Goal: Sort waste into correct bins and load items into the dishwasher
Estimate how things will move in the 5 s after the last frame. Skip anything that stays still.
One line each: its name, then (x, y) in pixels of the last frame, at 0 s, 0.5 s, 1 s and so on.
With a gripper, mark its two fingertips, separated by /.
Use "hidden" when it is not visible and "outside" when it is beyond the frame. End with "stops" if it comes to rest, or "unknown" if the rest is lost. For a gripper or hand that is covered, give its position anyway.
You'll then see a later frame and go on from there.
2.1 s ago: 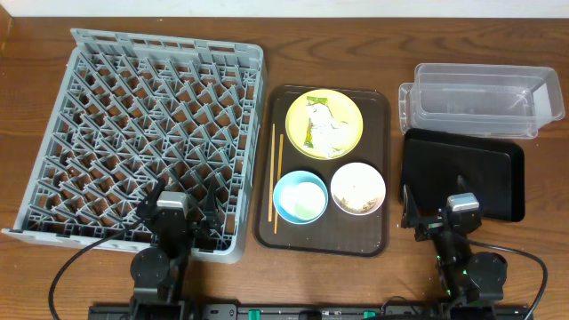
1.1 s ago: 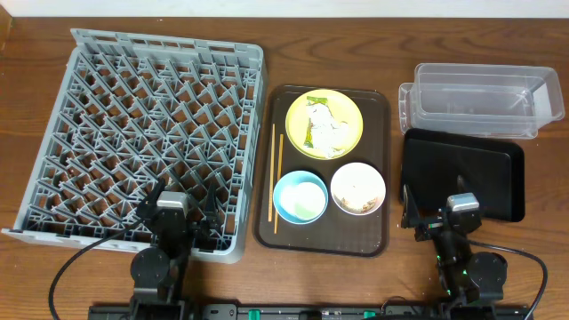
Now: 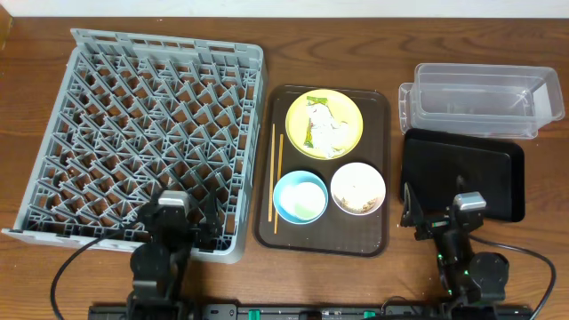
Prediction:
crumpled white napkin: (327, 130) (327, 130) (327, 130) (327, 130) (334, 112) (345, 82) hidden (453, 113) stops
yellow-green snack wrapper: (315, 122) (315, 122) (315, 122) (315, 122) (320, 120) (328, 118) stops
robot's right gripper: (409, 184)/(455, 178) (406, 146)/(452, 140) (373, 109)/(411, 96) (329, 121)/(357, 108) (318, 139)/(338, 133) (341, 112)/(341, 112) (437, 71)/(437, 71) (456, 71)/(480, 87) (368, 88)/(396, 88) (320, 123)/(348, 116) (336, 126)/(336, 126)

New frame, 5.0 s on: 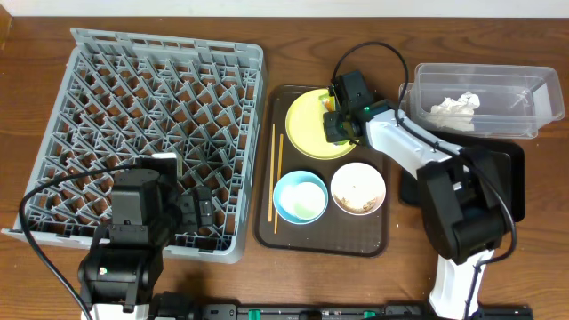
yellow-green snack wrapper: (333, 117) (365, 57) hidden hidden hidden (491, 107) stops
pale pink bowl: (357, 188) (357, 188) (357, 188) hidden hidden hidden hidden hidden hidden hidden (424, 154)
rice and food scraps: (358, 194) (358, 194) (358, 194) hidden hidden hidden hidden hidden hidden hidden (430, 165)
robot's right gripper: (336, 125)/(336, 125) (418, 69)/(418, 69) (471, 75)/(484, 90) (426, 90)/(454, 99) (361, 176)/(385, 167) (332, 212)/(346, 200) (336, 213)/(341, 209) (339, 211)/(341, 210) (342, 206)/(342, 206) (358, 154)/(358, 154) (412, 141)/(412, 141)

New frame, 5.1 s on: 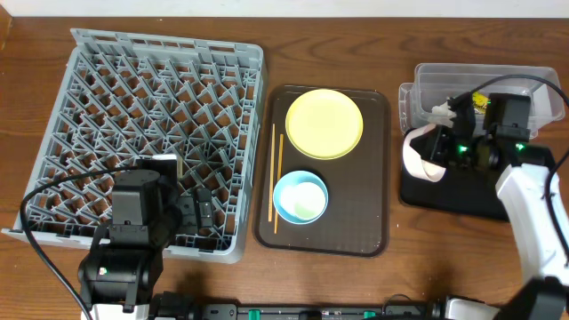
pale pink bowl: (424, 154) (429, 159) (441, 150) (474, 148) (492, 152) (456, 145) (388, 118) (344, 107) (325, 114) stops
rice and food scraps: (430, 165) hidden (443, 180) (456, 172) (467, 172) stops
robot's right gripper: (413, 143)/(413, 143) (429, 144)/(429, 144) (450, 138)/(450, 138) (492, 137)/(492, 137) (511, 141)/(511, 141) (478, 132)/(478, 132) (402, 104)/(402, 104) (318, 109)/(318, 109) (313, 132)/(313, 132) (313, 144)/(323, 136) (322, 175)/(333, 168)

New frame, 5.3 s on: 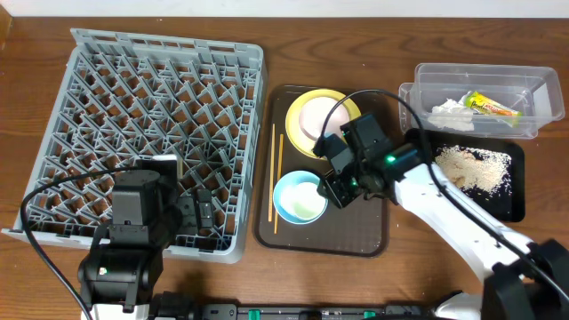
white cup: (305, 200) (311, 198) (328, 134) (308, 135) (302, 139) (302, 142) (305, 142) (281, 128) (229, 142) (172, 179) (165, 196)
robot's left gripper: (166, 179)/(215, 181) (166, 179)/(215, 181) (192, 161)/(236, 166) (262, 128)/(282, 141) (311, 136)/(316, 161) (315, 137)/(318, 159) (315, 137)/(318, 156) (295, 121)/(306, 139) (213, 129)/(235, 130) (149, 185)/(179, 173) (150, 194)/(180, 182)
robot's right gripper: (319, 193)/(328, 187) (319, 193)/(319, 193) (343, 127)/(343, 127) (321, 128)/(321, 128) (311, 130)/(311, 130) (309, 134)/(309, 134) (308, 136)/(308, 135) (326, 130)/(328, 128) (351, 138)/(358, 138) (374, 153)/(384, 152) (376, 154)/(387, 153)

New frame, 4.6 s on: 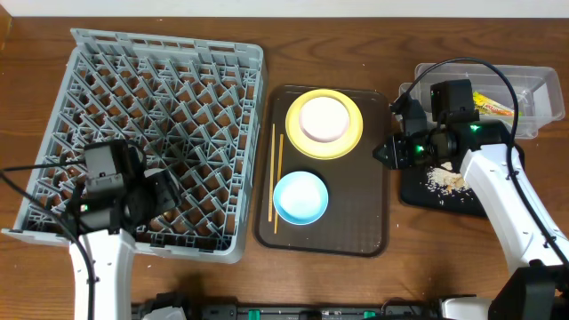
white cup: (160, 187) (166, 196) stops
light blue bowl: (300, 197) (300, 197) (300, 197) (300, 197) (300, 197) (304, 191) (313, 176) (256, 147) (198, 117) (186, 125) (176, 139)
robot's left gripper: (146, 186)/(176, 174) (152, 194)/(181, 182) (139, 168)/(181, 152) (227, 146)/(271, 154) (315, 175)/(349, 197) (332, 205)/(340, 211) (342, 185)/(343, 186) (262, 111)/(262, 111) (206, 98)/(207, 98) (180, 103)/(179, 101) (150, 111)/(150, 104)
robot's right gripper: (375, 153)/(385, 152) (375, 154)/(388, 153) (374, 154)/(399, 150) (406, 143)/(442, 144) (426, 144)/(466, 153) (426, 144)/(466, 153) (426, 146)/(466, 155) stops

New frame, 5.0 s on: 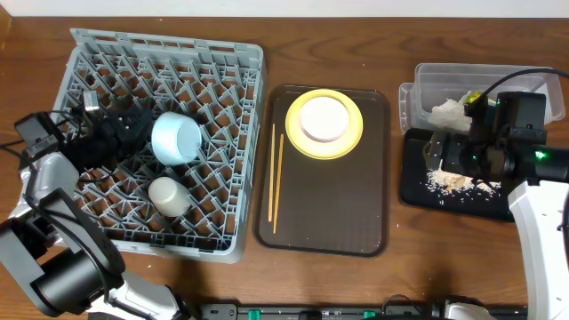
pale pink bowl: (324, 119) (324, 119) (324, 119) (324, 119) hidden hidden hidden (265, 75) (226, 79) (215, 89) (204, 100)
robot's left gripper: (150, 111)/(150, 104) (124, 104)/(138, 92) (192, 104)/(230, 101) (282, 79)/(321, 99) (336, 108)/(364, 133) (342, 129)/(350, 136) (349, 111)/(349, 112) (277, 57)/(278, 57) (237, 64)/(238, 64) (216, 70)/(216, 70) (198, 83)/(199, 77)

